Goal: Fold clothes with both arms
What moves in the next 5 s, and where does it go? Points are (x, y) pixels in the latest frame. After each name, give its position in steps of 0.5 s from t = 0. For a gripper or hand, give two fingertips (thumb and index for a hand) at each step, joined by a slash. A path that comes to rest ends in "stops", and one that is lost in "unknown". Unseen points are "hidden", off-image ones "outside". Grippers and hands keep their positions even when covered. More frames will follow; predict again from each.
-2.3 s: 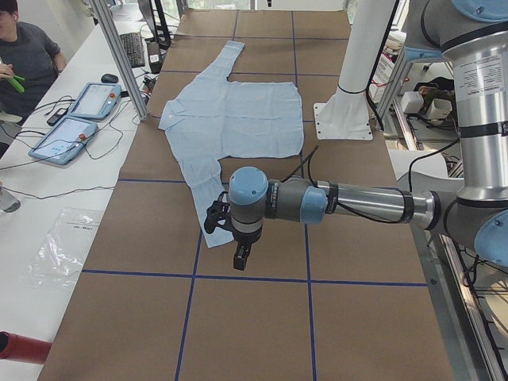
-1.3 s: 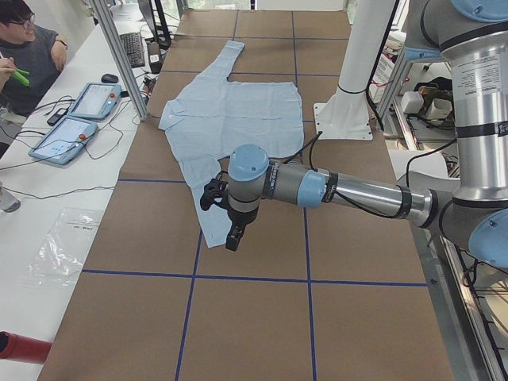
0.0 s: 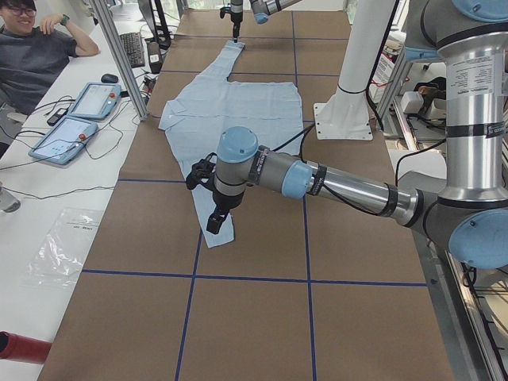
hand on the right: (46, 29)/(41, 30) (42, 23)/(38, 22) (38, 17)/(34, 13) (35, 12)/(31, 4) (38, 12)/(34, 5) (42, 13)/(39, 6) (47, 13)/(44, 8) (47, 13)/(43, 8) (46, 13)/(41, 8) (45, 13)/(39, 7) (44, 13)/(36, 7)
robot's right gripper: (236, 42)/(238, 36) (237, 44)/(239, 38) (238, 45)/(240, 40) (239, 45)/(240, 41) (239, 44)/(239, 44) (230, 41)/(230, 41) (217, 39)/(217, 39) (209, 58)/(209, 58) (206, 83)/(206, 83) (214, 104)/(214, 104) (219, 118)/(218, 117)

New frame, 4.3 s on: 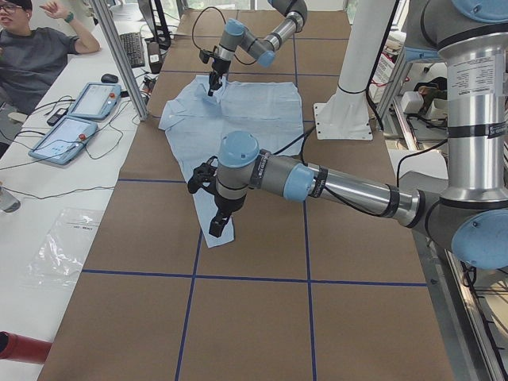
hand on the right: (46, 13)/(40, 7) (45, 13)/(37, 7) (43, 13)/(35, 7) (41, 13)/(33, 6) (45, 16)/(38, 9) (48, 18)/(44, 13) (51, 20)/(48, 15) (51, 18)/(48, 13) (49, 13)/(46, 8) stops
robot's left gripper: (218, 234)/(232, 210) (218, 233)/(232, 210) (218, 234)/(232, 210) (206, 227)/(220, 204) (197, 221)/(212, 198) (197, 225)/(212, 202) (205, 223)/(215, 200) (207, 230)/(215, 207) (208, 229)/(215, 207) (207, 234)/(214, 211) (207, 241)/(211, 219)
robot's right gripper: (210, 96)/(210, 96) (217, 112)/(217, 112) (220, 124)/(218, 118) (218, 120)/(217, 109) (208, 93)/(209, 83) (211, 62)/(210, 53) (224, 37)/(222, 28) (238, 18)/(235, 10) (247, 13)/(245, 5) stops

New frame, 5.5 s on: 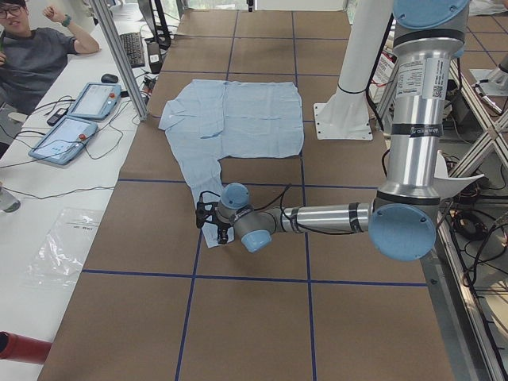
light blue shirt: (227, 133) (227, 133) (227, 132) (227, 131) (228, 129) (229, 127) (230, 124) (233, 121) stops
hand on the right: (46, 16)/(43, 12) (51, 17)/(48, 12) (48, 16)/(43, 10) (44, 16)/(37, 9) (41, 18)/(33, 10) (38, 23)/(32, 15) (37, 26)/(31, 18) stops
robot's left gripper: (219, 239)/(219, 220) (226, 241)/(226, 223) (229, 241)/(229, 225) (231, 230)/(231, 228) (226, 199)/(226, 198) (210, 155)/(210, 154) (207, 113)/(207, 112) (209, 92)/(208, 91) (222, 89)/(222, 89) (237, 95)/(237, 94) (241, 99)/(240, 86)

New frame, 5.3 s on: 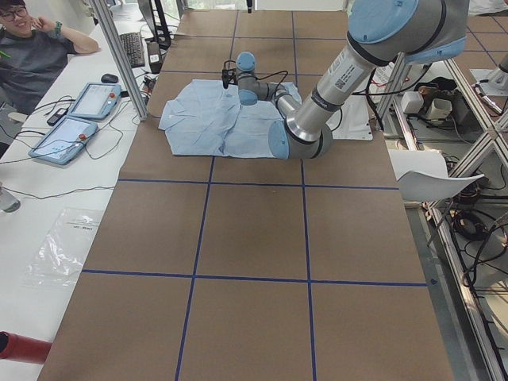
robot's left gripper: (243, 100)/(242, 83) (248, 110)/(248, 94) (258, 123)/(259, 106) (268, 137)/(270, 120) (284, 150)/(283, 133) (294, 156)/(292, 141) (294, 155)/(293, 147) (295, 157)/(293, 149) (295, 156)/(294, 150) (294, 151)/(294, 151) (294, 148)/(294, 148)
robot's right gripper: (250, 13)/(248, 6) (249, 20)/(249, 13) (255, 36)/(254, 30) (267, 54)/(267, 46) (279, 67)/(280, 59) (285, 71)/(285, 63) (285, 71)/(286, 64) (285, 72)/(286, 64) (286, 72)/(286, 64) (287, 75)/(288, 67) (286, 84)/(288, 77)

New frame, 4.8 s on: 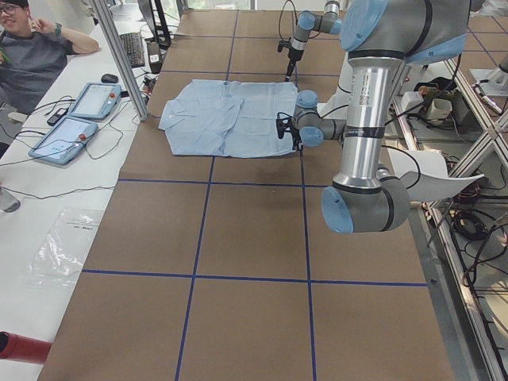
light blue shirt: (234, 119) (234, 119) (234, 119) (234, 119) (238, 117) (251, 111) (252, 110) (245, 113) (238, 116) stops
hand on the left: (1, 53)/(2, 59) (1, 54)/(3, 59) (1, 54)/(3, 59) (1, 53)/(3, 59) (1, 53)/(3, 59) (2, 54)/(4, 60) (4, 59)/(5, 65) (5, 67)/(8, 72) (7, 76)/(10, 80) (5, 76)/(7, 80) (1, 74)/(2, 78)
hand on the right: (35, 28)/(29, 20) (34, 29)/(28, 22) (37, 23)/(31, 17) (42, 11)/(38, 7) (47, 4)/(42, 1) (48, 8)/(43, 2) (46, 13)/(41, 7) (41, 19)/(36, 13) (36, 25)/(31, 19) stops
robot's left gripper: (294, 149)/(294, 149) (294, 148)/(294, 148) (294, 148)/(294, 148) (295, 148)/(295, 148) (297, 143)/(297, 143) (318, 120)/(318, 120) (311, 109)/(311, 109) (265, 106)/(265, 106) (235, 112)/(235, 112) (221, 130)/(221, 130) (216, 138)/(216, 138)
robot's right gripper: (286, 81)/(288, 74) (287, 86)/(289, 79) (290, 87)/(291, 82) (290, 85)/(290, 85) (295, 78)/(295, 78) (311, 55)/(311, 55) (301, 46)/(301, 46) (266, 48)/(266, 48) (243, 54)/(243, 54) (230, 67)/(230, 67) (225, 70)/(225, 70)

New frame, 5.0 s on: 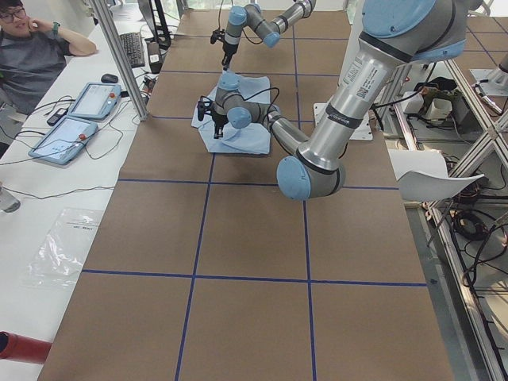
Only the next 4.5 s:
hand on the right: (34, 27)/(29, 21) (34, 27)/(29, 21) (34, 27)/(29, 21) (33, 27)/(29, 21) (33, 27)/(29, 21) (44, 17)/(40, 11) (59, 9)/(55, 1) (75, 12)/(73, 2) (78, 14)/(77, 4) (81, 16)/(79, 5)
robot's left gripper: (216, 138)/(216, 138) (213, 137)/(213, 137) (213, 138)/(213, 138) (216, 141)/(216, 133) (232, 141)/(236, 125) (242, 143)/(246, 126) (257, 148)/(259, 132) (262, 150)/(263, 136) (264, 155)/(265, 141) (267, 152)/(267, 143)
robot's right gripper: (225, 70)/(225, 70) (223, 67)/(223, 67) (225, 67)/(225, 67) (224, 69)/(227, 65) (226, 72)/(229, 62) (224, 59)/(225, 50) (225, 53)/(223, 44) stops

